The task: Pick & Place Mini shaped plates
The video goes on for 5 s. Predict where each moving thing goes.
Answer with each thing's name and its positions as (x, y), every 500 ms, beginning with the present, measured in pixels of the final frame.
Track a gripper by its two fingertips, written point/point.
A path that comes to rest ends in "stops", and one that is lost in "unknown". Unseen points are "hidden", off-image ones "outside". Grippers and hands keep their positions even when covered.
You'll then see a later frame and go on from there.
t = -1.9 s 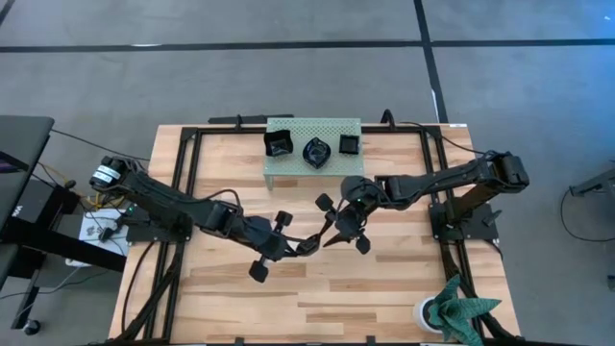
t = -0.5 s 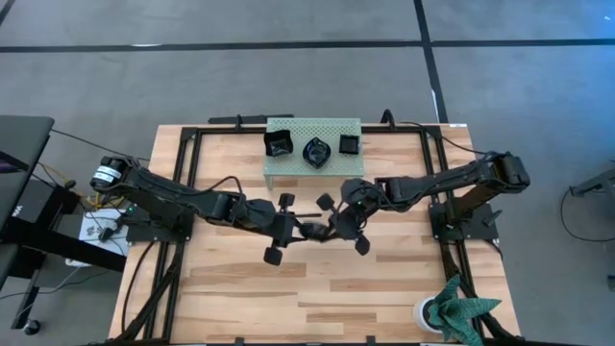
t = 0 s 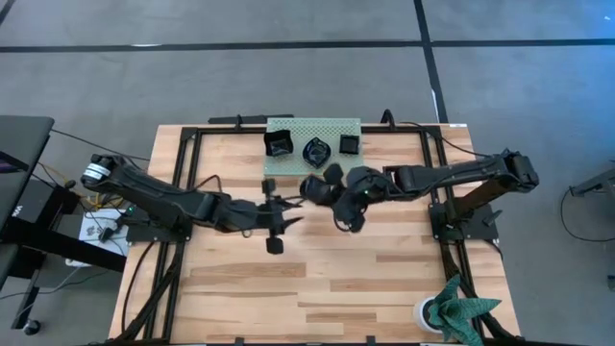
small black dish: (314, 189) (315, 150) stops
robot's left gripper: (303, 207)/(304, 217) (295, 197)/(297, 206) (296, 198)/(297, 206) (295, 198)/(297, 206) (296, 198)/(297, 206) (293, 197)/(295, 205) (251, 180)/(252, 188) (237, 184)/(239, 191) (232, 188)/(233, 195) (237, 196)/(237, 203) (242, 201)/(243, 208)
robot's right gripper: (319, 205)/(319, 205) (317, 163)/(317, 163) (317, 161)/(316, 157) (319, 160)/(318, 154) (315, 171)/(313, 165) (317, 169)/(316, 163) (366, 170)/(367, 163) (384, 183)/(385, 176) (389, 190)/(390, 184) (383, 198)/(383, 192) (383, 198)/(383, 192)

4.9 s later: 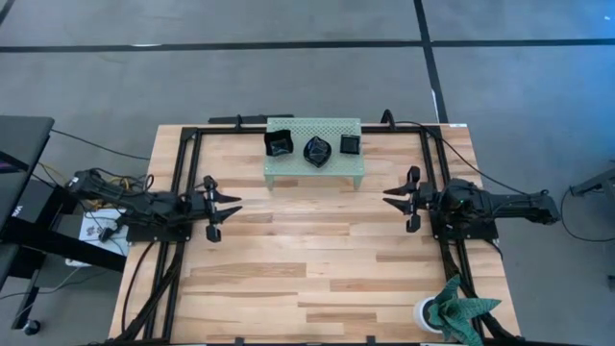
robot's left gripper: (241, 200)/(242, 207) (245, 203)/(246, 210) (243, 200)/(244, 207) (239, 209)/(238, 215) (238, 220)/(236, 227) stops

